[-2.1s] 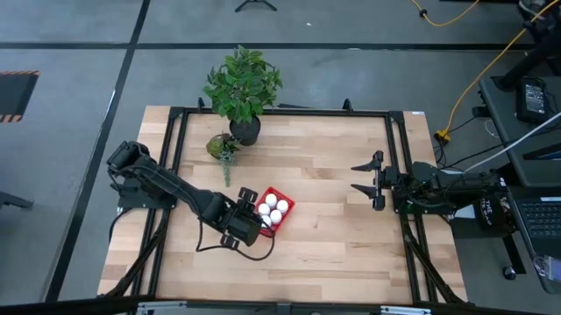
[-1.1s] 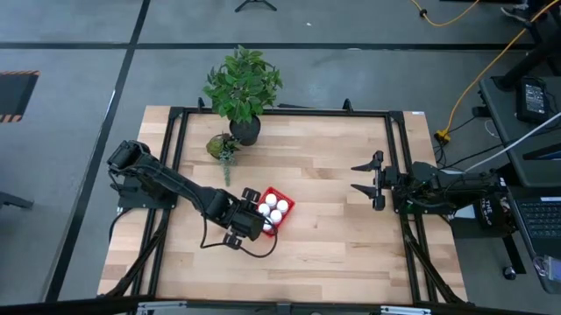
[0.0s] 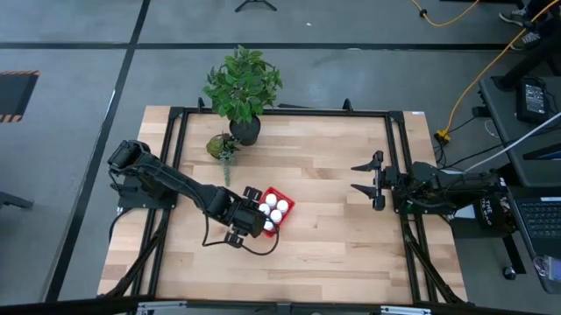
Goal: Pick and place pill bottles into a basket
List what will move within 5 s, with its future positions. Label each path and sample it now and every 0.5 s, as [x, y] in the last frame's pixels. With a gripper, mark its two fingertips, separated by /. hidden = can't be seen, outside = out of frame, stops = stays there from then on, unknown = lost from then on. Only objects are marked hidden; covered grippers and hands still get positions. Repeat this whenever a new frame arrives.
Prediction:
robot's left gripper: [257, 215]/[253, 224] [257, 214]/[253, 224] [253, 212]/[249, 221] [253, 210]/[247, 223] [252, 209]/[246, 222] [252, 203]/[246, 217] [246, 192]/[240, 209] [225, 169]/[221, 189] [232, 183]/[224, 199] [234, 161]/[232, 176] [233, 166]/[233, 179]

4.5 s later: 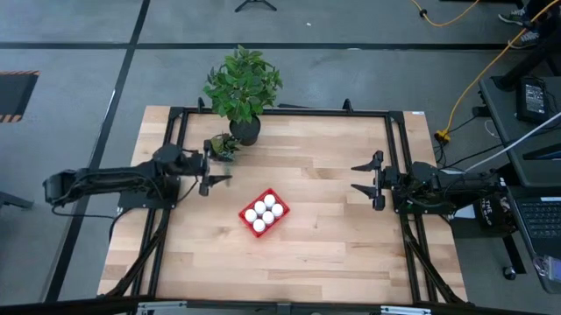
robot's left gripper: [234, 161]/[232, 176] [233, 166]/[233, 179] [221, 168]/[217, 183] [215, 172]/[209, 188] [224, 172]/[222, 187] [224, 166]/[224, 181] stops

